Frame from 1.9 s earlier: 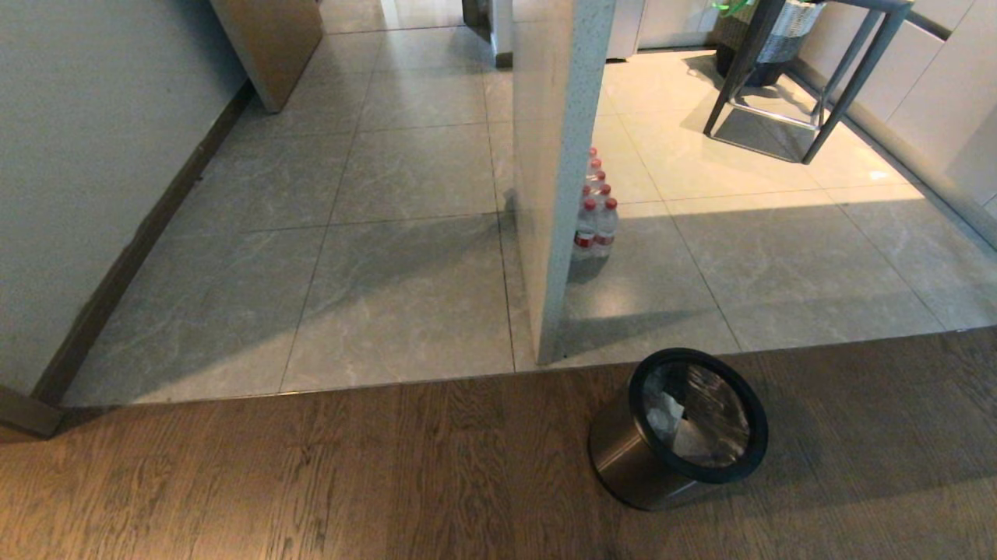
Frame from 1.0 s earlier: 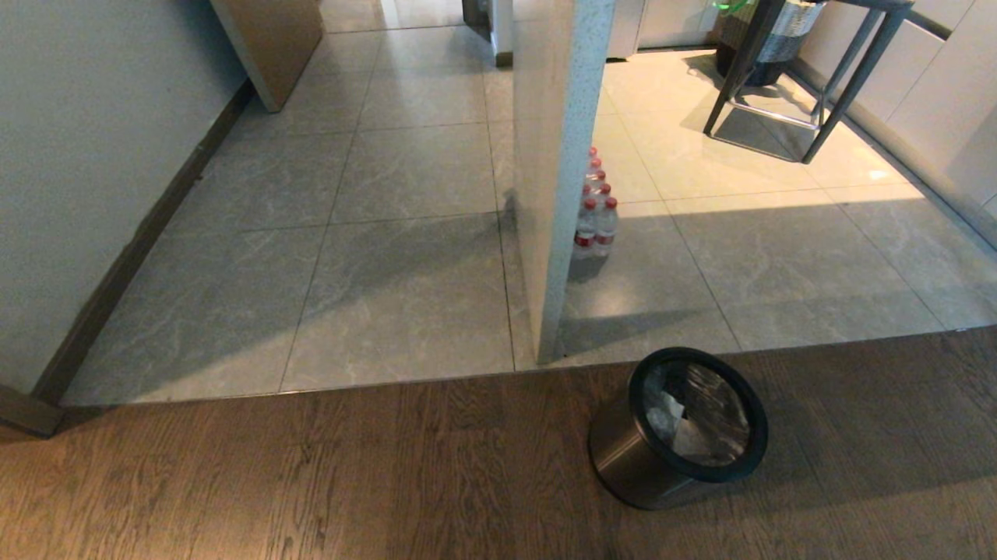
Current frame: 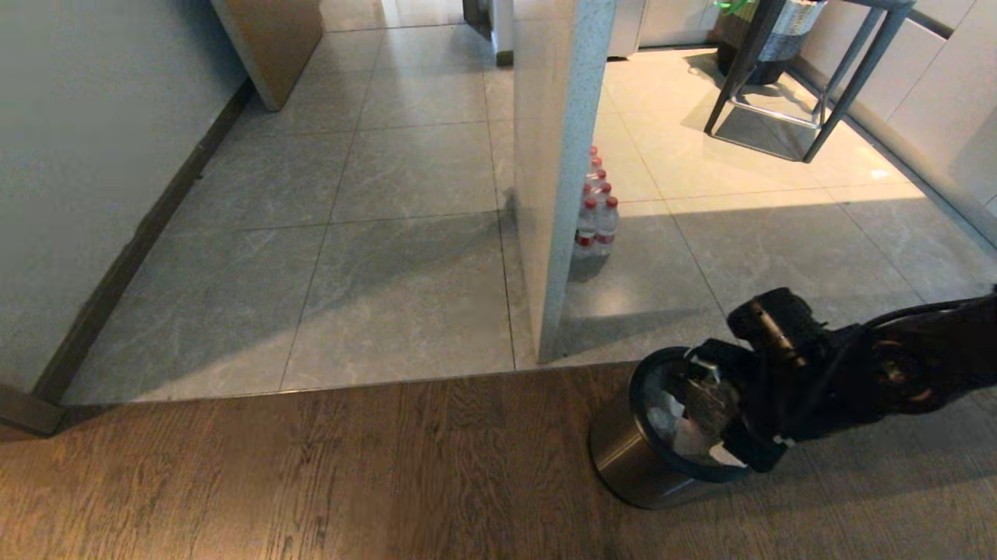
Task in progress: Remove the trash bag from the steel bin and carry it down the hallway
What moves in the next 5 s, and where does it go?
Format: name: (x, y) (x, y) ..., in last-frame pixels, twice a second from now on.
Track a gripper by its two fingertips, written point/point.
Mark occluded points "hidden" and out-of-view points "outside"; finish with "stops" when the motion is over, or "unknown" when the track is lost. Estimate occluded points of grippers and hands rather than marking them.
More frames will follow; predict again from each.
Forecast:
steel bin outer sleeve with black rim: (678, 428) (678, 428) (678, 428) (678, 428) (678, 428) (678, 428) (682, 420) (699, 401) (738, 380) (806, 288) (885, 248)
robot's right gripper: (715, 453)/(750, 406) (666, 455)/(702, 404) (648, 467)/(680, 411) (632, 458)/(671, 410) (632, 462)/(668, 423) (644, 447)/(653, 438) (646, 433)/(654, 424) (663, 413)/(673, 403) (710, 386)/(722, 375) (772, 279)/(789, 268) (900, 182)/(923, 174)

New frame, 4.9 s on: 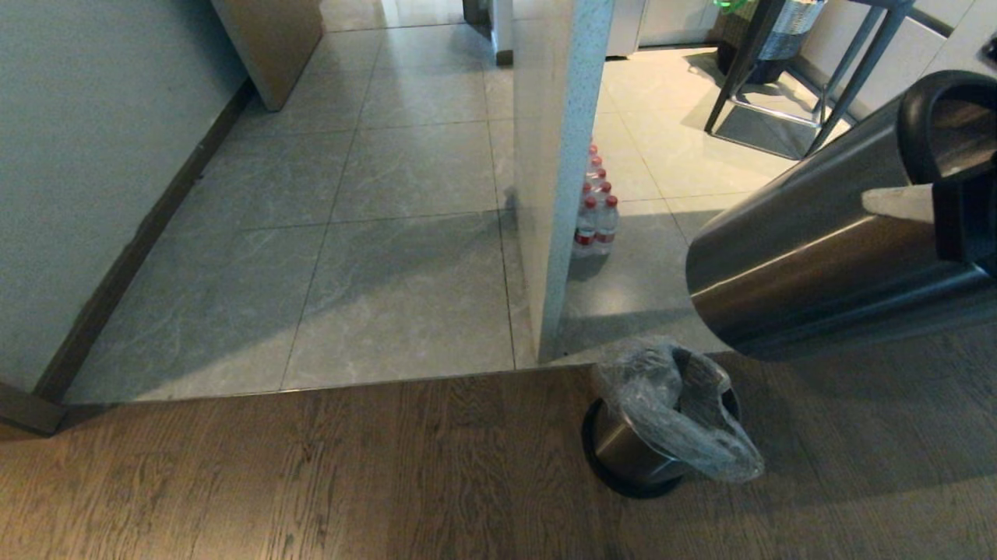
steel bin outer sleeve with black rim: (865, 227) (936, 304) (908, 344) (847, 365) (819, 373) stops
robot's right gripper: (864, 192)/(885, 184) (983, 241)/outside (919, 309)/(938, 311) (812, 309)/(825, 311) (777, 328)/(789, 329) (777, 320)/(813, 324) (790, 280)/(824, 283) (784, 370)/(786, 370) (703, 450)/(705, 450) (647, 457)/(649, 456) (619, 431)/(621, 430)

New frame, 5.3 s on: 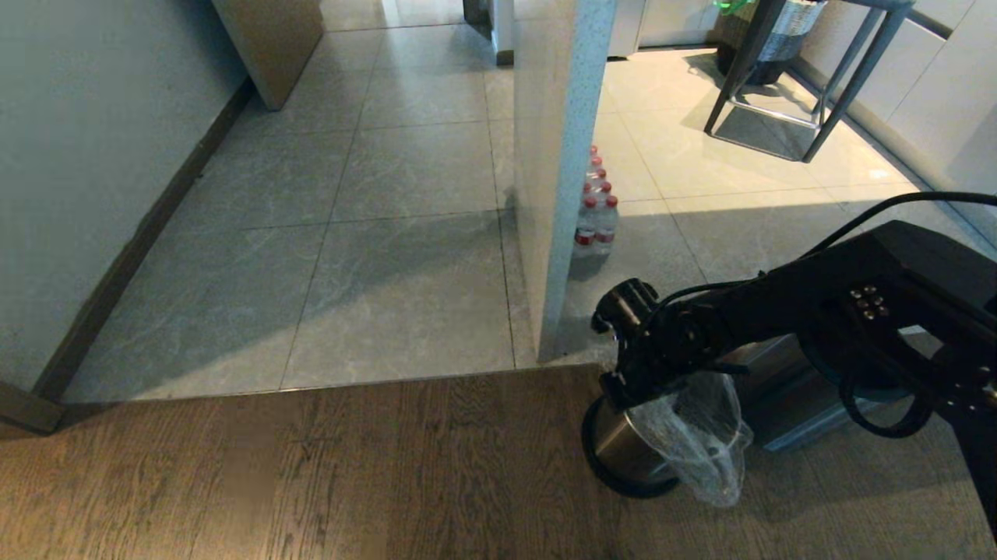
robot's right gripper: (625, 398)/(626, 397) (655, 354)/(657, 354) (673, 341)/(675, 341) (727, 348)/(729, 348) (833, 408)/(835, 408) (803, 412)/(805, 413) (744, 397)/(745, 397) (734, 397)/(736, 397) (728, 398)/(729, 398) (720, 400)/(721, 400) (732, 396)/(734, 396)

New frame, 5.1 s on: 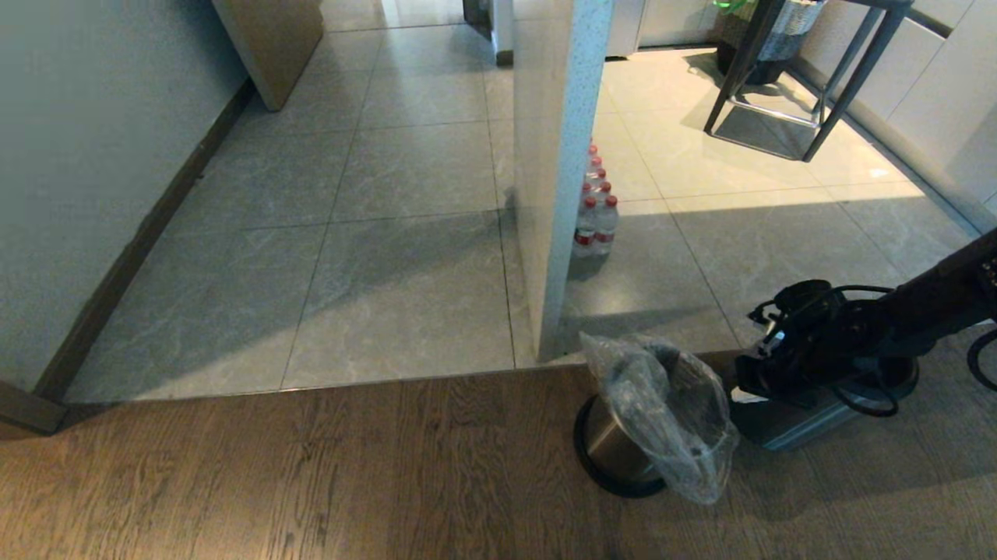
robot's right gripper: (734, 396)/(736, 396) (732, 400)/(733, 401) (725, 401)/(726, 402) (719, 399)/(720, 400) (703, 387)/(704, 387) (675, 387)/(677, 387) (653, 387)/(654, 387) (669, 393)/(671, 393) (684, 383)/(686, 383) (691, 372)/(693, 372) (647, 394)/(649, 394)

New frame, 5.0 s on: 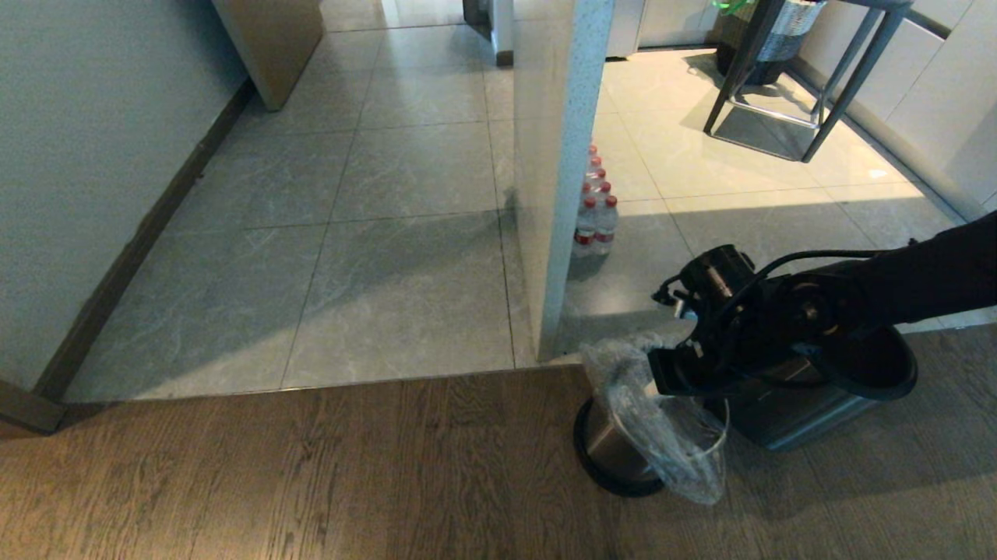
robot's right gripper: (647, 394)/(649, 394) (631, 392)/(632, 392) (646, 388)/(648, 388) (658, 386)/(659, 386) (674, 391)/(675, 390) (662, 394)/(689, 389) (662, 399)/(713, 388) (642, 400)/(700, 395) (646, 401)/(705, 394) (624, 389)/(680, 385) (623, 392)/(677, 389)

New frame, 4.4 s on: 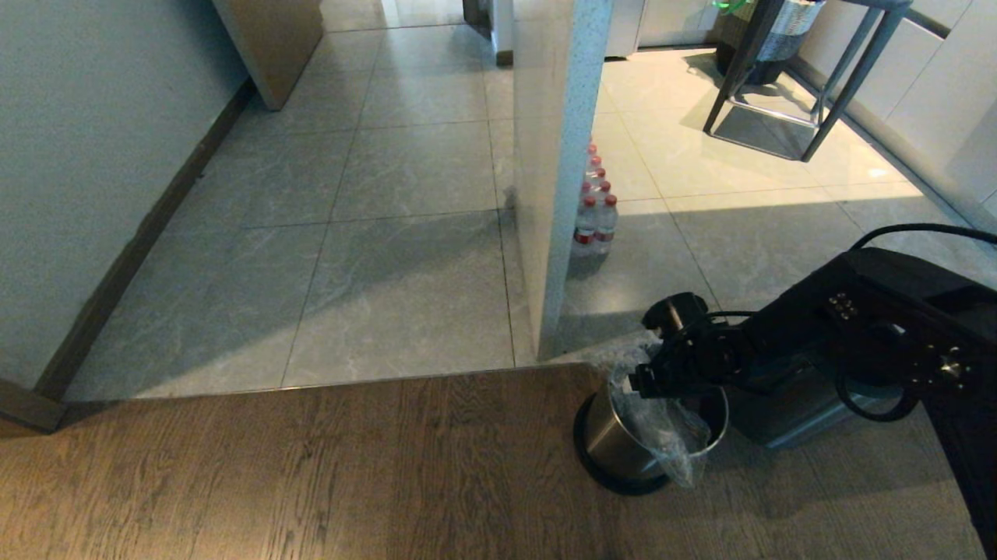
steel inner bin with black base: (651, 422) (651, 422) (651, 422) (651, 422) (651, 422) (645, 401) stops
translucent plastic trash bag: (651, 406) (651, 406) (650, 406) (648, 399) (660, 380) (710, 333) (847, 381) (886, 500) (880, 543) (883, 531) (880, 548)
robot's right gripper: (627, 389)/(683, 385) (623, 392)/(677, 389) (634, 391)/(666, 389) (650, 383)/(651, 383) (660, 348)/(662, 348) (729, 279)/(731, 279) (992, 268)/(994, 268) outside outside stops

